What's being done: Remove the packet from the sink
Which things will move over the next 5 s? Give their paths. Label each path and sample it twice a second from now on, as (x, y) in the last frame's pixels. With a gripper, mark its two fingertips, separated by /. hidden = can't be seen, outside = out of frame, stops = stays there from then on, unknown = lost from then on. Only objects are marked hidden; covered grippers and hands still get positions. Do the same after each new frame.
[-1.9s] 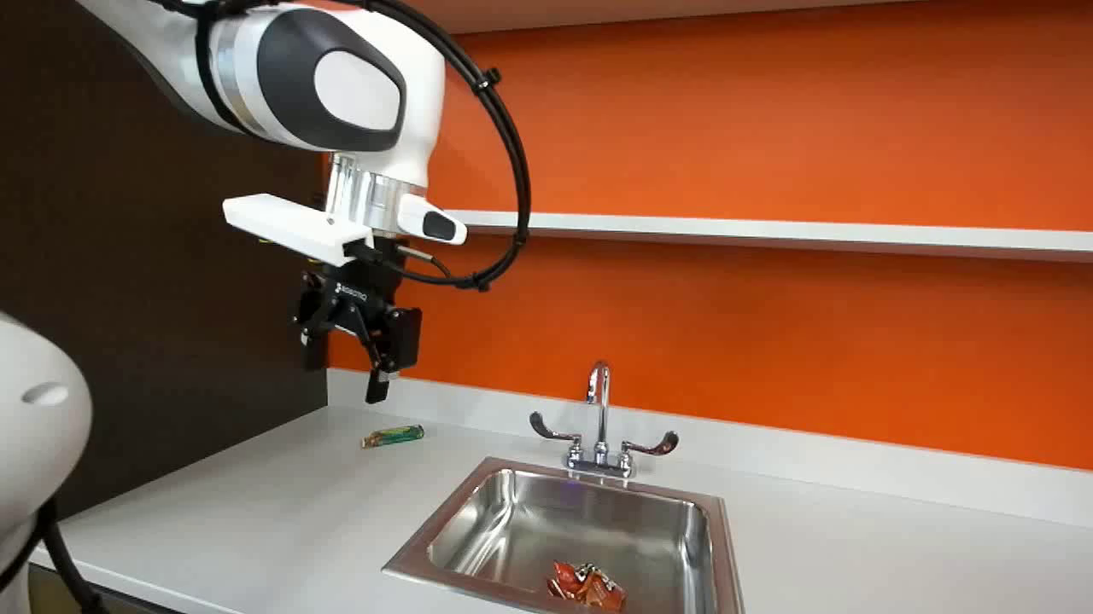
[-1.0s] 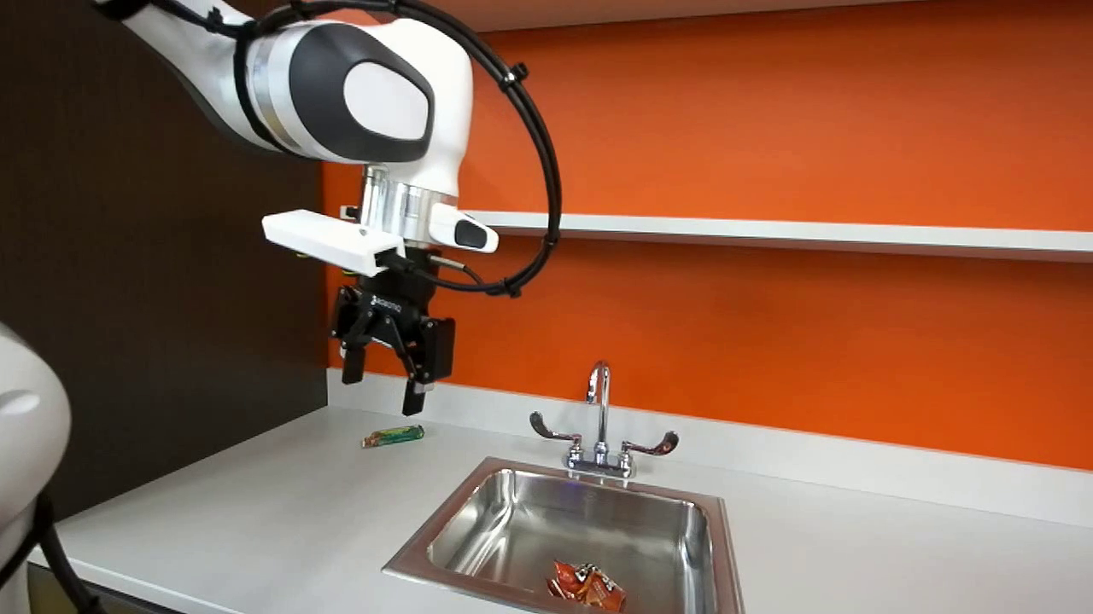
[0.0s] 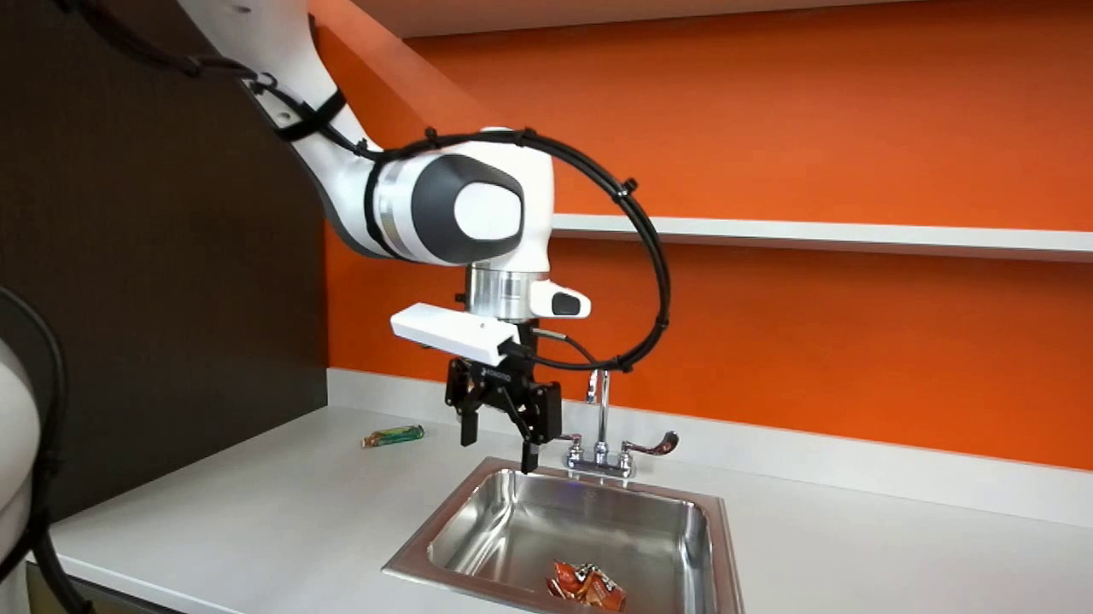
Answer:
gripper: (529, 469)/(470, 446) (568, 491)/(511, 467) (584, 510)/(531, 485) (594, 540)/(542, 515) (597, 571)/(545, 545) (608, 585)/(554, 561) (614, 591)/(560, 570) (618, 597)/(565, 576) (620, 602)/(568, 582) (606, 603)/(583, 594) (596, 597)/(596, 596)

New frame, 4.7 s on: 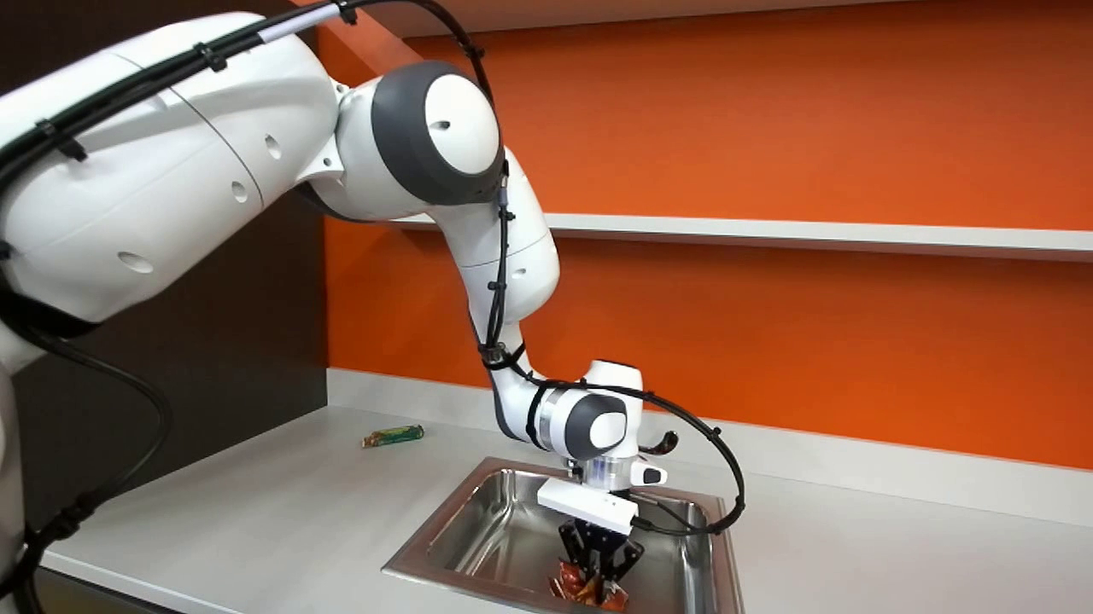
orange snack packet: (587, 592) (588, 582) (589, 573) (567, 539) (530, 509) (483, 484) (438, 474) (397, 479) (391, 496) stops
gripper: (601, 601)/(589, 596) (597, 596)/(596, 596) (598, 573)/(597, 573) (580, 535)/(580, 534) (544, 495)/(544, 495) (496, 468)/(496, 468) (444, 458)/(444, 458) (410, 467)/(409, 467) (407, 485)/(402, 486) (425, 476)/(388, 481) (435, 448)/(382, 456)

